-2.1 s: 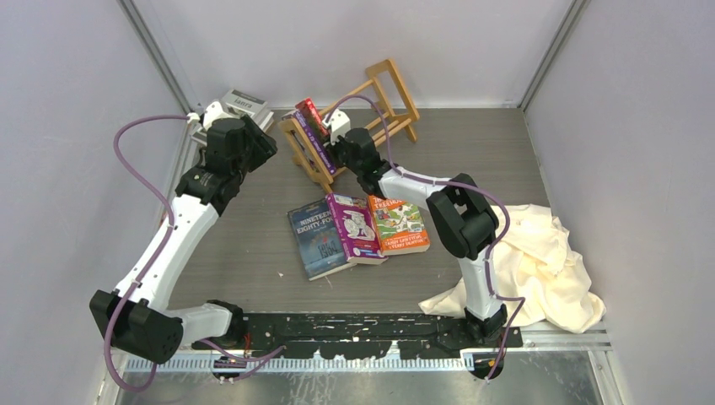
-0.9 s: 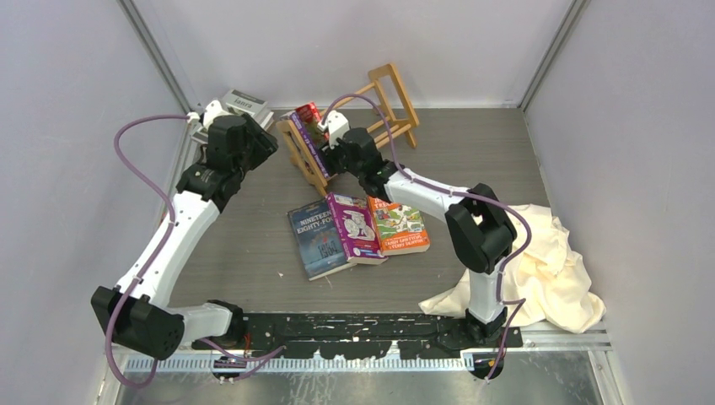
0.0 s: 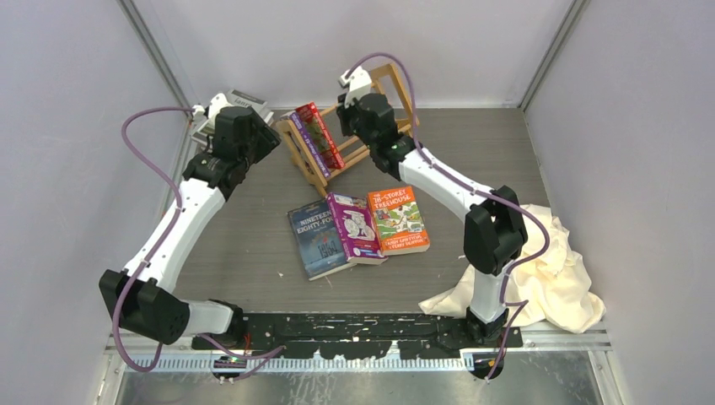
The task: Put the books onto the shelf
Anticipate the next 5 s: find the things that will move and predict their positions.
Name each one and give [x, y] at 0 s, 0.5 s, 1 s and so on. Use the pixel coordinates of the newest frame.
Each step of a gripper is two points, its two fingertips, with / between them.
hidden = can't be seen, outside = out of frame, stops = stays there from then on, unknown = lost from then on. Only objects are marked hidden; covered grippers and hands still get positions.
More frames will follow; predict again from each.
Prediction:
robot's left gripper: [261, 145]/[275, 133] [263, 146]/[278, 135] [264, 148]/[278, 138] [278, 162]/[288, 155] [287, 164]/[297, 158] [290, 162]/[300, 156] [292, 160]/[301, 155] [289, 157]/[299, 151] [283, 159]/[294, 152] [280, 158]/[291, 151] [273, 165]/[285, 157]
robot's right gripper: [339, 111]/[340, 110] [343, 103]/[343, 102] [331, 118]/[331, 118] [323, 131]/[323, 131] [325, 140]/[326, 140] [317, 149]/[317, 148] [318, 155]/[319, 155] [322, 150]/[330, 149] [324, 150]/[334, 149] [327, 147]/[340, 145] [344, 141]/[364, 141]

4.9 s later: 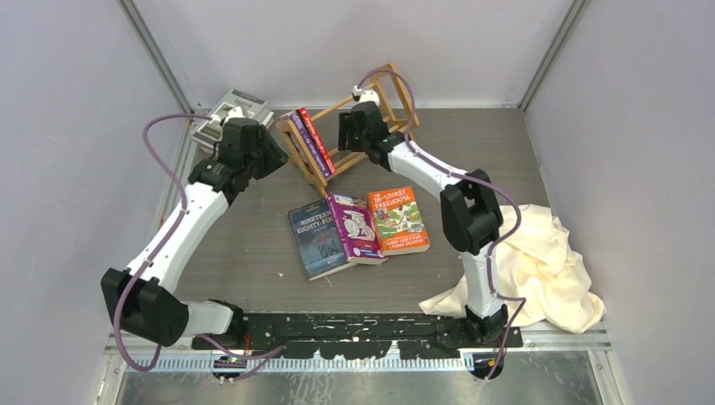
robot's left gripper: [274, 163]/[286, 155] [275, 180]/[288, 173] [281, 189]/[294, 183] [280, 191]/[294, 184] [282, 191]/[295, 185] [282, 192]/[296, 186] stops
robot's right gripper: [339, 141]/[359, 140] [363, 163]/[387, 167] [387, 204]/[410, 218] [392, 228]/[409, 247] [391, 237]/[403, 257] [391, 242]/[403, 262] [392, 242]/[403, 261] [392, 232]/[398, 251] [399, 238]/[400, 244] [409, 234]/[409, 240] [412, 232]/[414, 238]

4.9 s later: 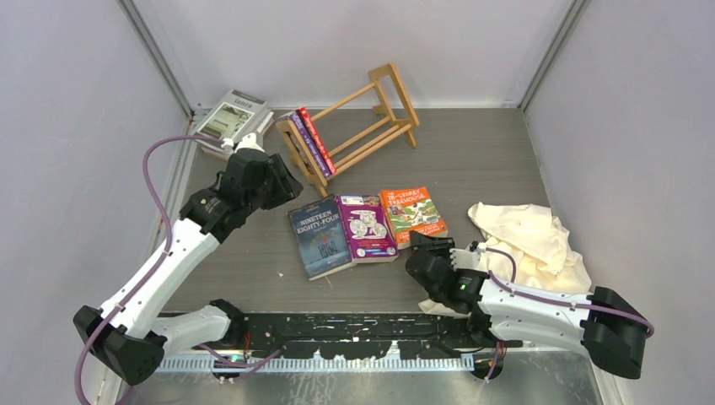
orange book: [412, 217] [403, 202] [375, 189] [356, 182] [349, 179] [342, 177] [333, 173] [325, 167] [321, 161] [319, 155] [320, 151]
robot's left gripper: [286, 192]/[301, 185] [293, 192]/[308, 185] [303, 185]/[321, 177] [309, 181]/[328, 172] [307, 181]/[330, 169] [303, 174]/[323, 163] [304, 163]/[312, 157] [300, 155]/[308, 149] [301, 147]/[309, 143] [301, 139]/[309, 136] [304, 134]/[312, 131]
robot's right gripper: [412, 233]/[414, 239] [406, 221]/[407, 227] [379, 208]/[380, 214] [361, 201]/[362, 207] [355, 198]/[356, 205] [349, 194]/[349, 201] [341, 192]/[339, 199] [337, 186]/[334, 197] [334, 184]/[331, 201] [329, 179]/[336, 194] [335, 170]/[353, 176]

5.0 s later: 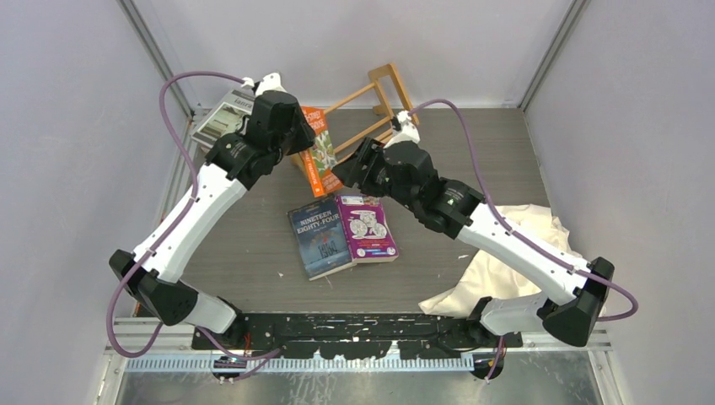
orange book: [321, 151] [321, 147] [321, 143] [321, 139] [320, 139] hidden [325, 134] [338, 110] [334, 105] [325, 107] [323, 112]
robot's left gripper: [304, 134]/[313, 131] [308, 129]/[317, 127] [310, 133]/[318, 130] [310, 131]/[318, 128] [311, 130]/[320, 127] [306, 129]/[320, 122] [281, 112]/[297, 102] [263, 113]/[278, 102] [257, 125]/[272, 114] [250, 128]/[263, 116] [253, 134]/[267, 123]
robot's right gripper: [334, 170]/[352, 176] [313, 190]/[336, 183] [314, 184]/[338, 174] [318, 176]/[334, 170] [322, 173]/[332, 169] [331, 173]/[341, 169] [342, 172]/[351, 168] [354, 141]/[363, 137] [346, 130]/[354, 126] [334, 135]/[342, 131] [332, 141]/[340, 138]

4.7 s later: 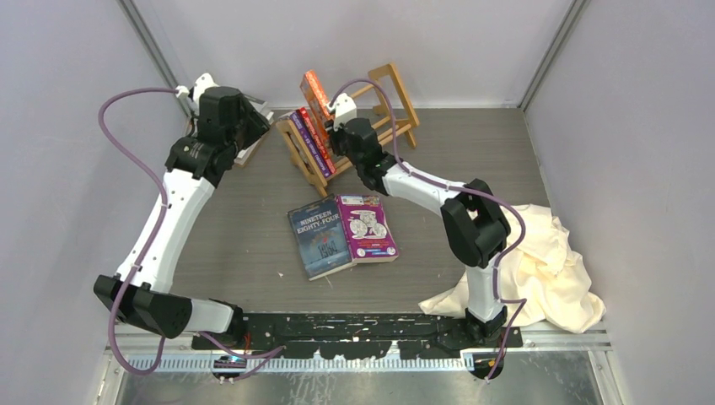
orange book: [322, 107] [323, 116] [325, 124] [324, 126] [325, 129] stops
robot's left gripper: [251, 130]/[264, 119] [254, 135]/[267, 124] [255, 138]/[267, 128] [254, 140]/[267, 129] [255, 140]/[267, 129] [254, 140]/[266, 129] [252, 139]/[264, 128] [251, 144]/[263, 133] [247, 158]/[260, 145] [240, 171]/[252, 158] [240, 179]/[253, 164]
robot's right gripper: [331, 132]/[339, 128] [332, 147]/[340, 143] [332, 151]/[339, 147] [329, 152]/[337, 148] [329, 155]/[342, 148] [327, 156]/[342, 148] [326, 151]/[342, 142] [328, 148]/[346, 139] [328, 169]/[349, 158] [322, 220]/[344, 207] [321, 237]/[342, 225]

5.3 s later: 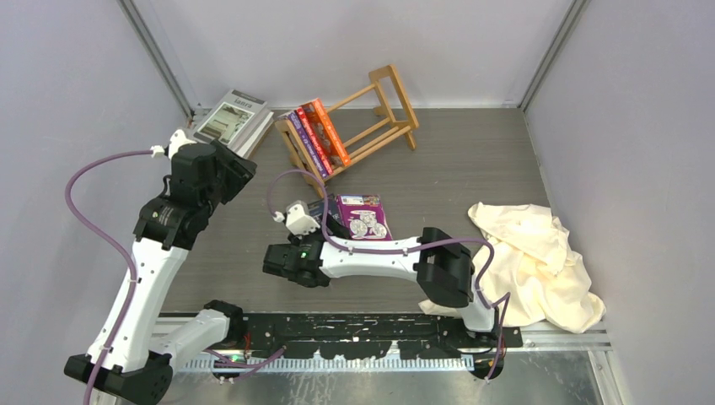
magenta book: [366, 228] [366, 228] [366, 228] [366, 224] [364, 218] [363, 211] [366, 180] hidden hidden hidden [336, 115]
robot's left gripper: [239, 178]/[253, 163] [239, 178]/[253, 163] [240, 178]/[254, 162] [240, 178]/[255, 162] [240, 177]/[254, 161] [241, 177]/[255, 161] [243, 177]/[257, 161] [247, 172]/[261, 156] [250, 165]/[264, 150] [241, 163]/[254, 147] [240, 161]/[253, 145]
robot's right gripper: [328, 238]/[348, 227] [342, 231]/[363, 221] [346, 237]/[366, 226] [353, 235]/[365, 229] [365, 236]/[371, 233] [356, 222]/[364, 219] [359, 196]/[368, 193] [370, 151]/[379, 149] [357, 111]/[365, 108] [336, 113]/[343, 111] [332, 119]/[339, 117]

